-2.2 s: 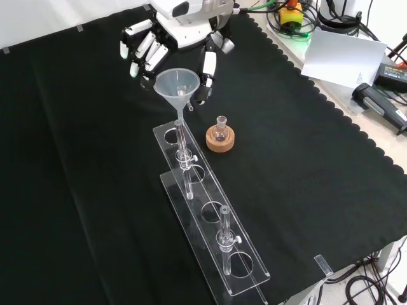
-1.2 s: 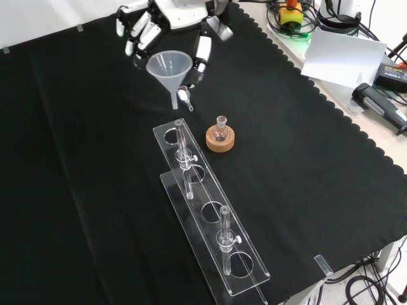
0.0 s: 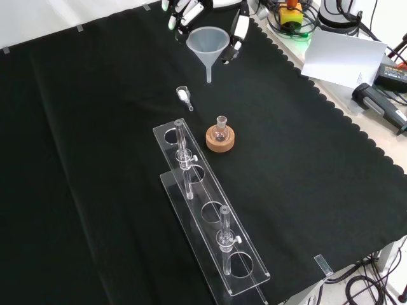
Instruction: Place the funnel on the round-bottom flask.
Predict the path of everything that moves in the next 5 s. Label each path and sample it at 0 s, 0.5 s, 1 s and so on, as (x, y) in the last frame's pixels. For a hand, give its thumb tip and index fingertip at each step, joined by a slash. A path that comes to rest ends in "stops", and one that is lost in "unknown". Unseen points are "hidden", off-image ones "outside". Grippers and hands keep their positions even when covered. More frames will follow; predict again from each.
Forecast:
translucent plastic funnel: (208, 47) (205, 48) (209, 53) (213, 60) (213, 68) (213, 76) (215, 80) (218, 81) (214, 82) (209, 83) (213, 83)
white and black robot hand: (226, 60)/(181, 39) (222, 60)/(178, 41) (227, 64)/(184, 47) (231, 70)/(189, 55) (231, 78)/(188, 63) (230, 85)/(188, 71) (233, 90)/(191, 76) (235, 90)/(194, 77) (231, 91)/(190, 77) (225, 94)/(184, 78) (230, 94)/(189, 78)

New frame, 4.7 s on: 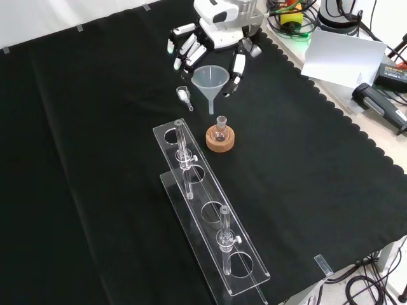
translucent plastic funnel: (211, 83) (215, 83) (217, 85) (219, 88) (218, 89) (217, 90) (217, 91) (215, 94) (214, 98) (214, 101) (218, 103)
white and black robot hand: (227, 93)/(186, 77) (231, 94)/(191, 78) (233, 95)/(193, 81) (235, 97)/(195, 83) (234, 98)/(194, 85) (234, 100)/(194, 85) (233, 101)/(193, 86) (232, 104)/(192, 89) (229, 108)/(191, 94) (230, 111)/(191, 97) (234, 114)/(195, 100)

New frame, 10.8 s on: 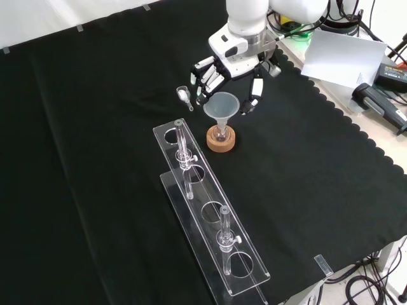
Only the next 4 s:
white and black robot hand: (244, 112)/(200, 103) (246, 113)/(199, 103) (246, 113)/(197, 103) (245, 112)/(195, 102) (247, 109)/(192, 94) (248, 102)/(188, 84) (246, 89)/(182, 72) (248, 80)/(179, 64) (258, 83)/(188, 70)

